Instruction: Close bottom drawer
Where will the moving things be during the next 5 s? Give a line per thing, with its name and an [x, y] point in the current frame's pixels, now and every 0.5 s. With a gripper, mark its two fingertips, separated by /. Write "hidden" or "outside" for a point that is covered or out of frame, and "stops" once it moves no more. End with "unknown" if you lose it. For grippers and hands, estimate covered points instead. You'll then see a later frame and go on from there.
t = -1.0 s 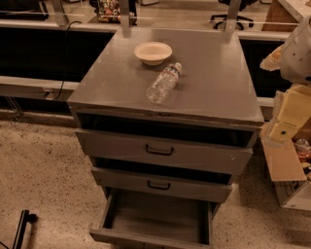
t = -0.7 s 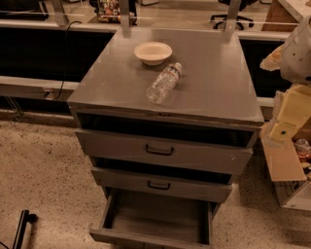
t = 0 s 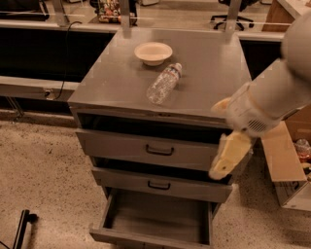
robot gripper with yellow fingers: [212, 109]/[213, 176] [193, 137]/[195, 205] [181, 161]/[183, 226] [174, 183]/[174, 243] [168, 191]/[168, 247] [164, 191]/[163, 247] [160, 200]/[159, 247] [158, 210]/[157, 247] [157, 214]/[156, 247] [166, 231]/[165, 247] [172, 247]/[171, 247]

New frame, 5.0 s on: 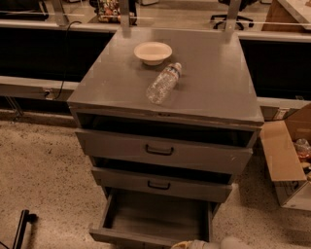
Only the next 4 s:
gray drawer with black handle: [155, 220] [155, 220] [155, 220] [156, 216] [156, 214] [157, 210] [157, 208] [159, 201] [159, 199]
robot gripper with yellow fingers: [172, 247]/[171, 247] outside outside [172, 247]/[173, 247] [170, 247]/[171, 247] [169, 242]/[170, 246] [168, 231]/[169, 234] [171, 221]/[172, 224] [174, 213]/[175, 217]

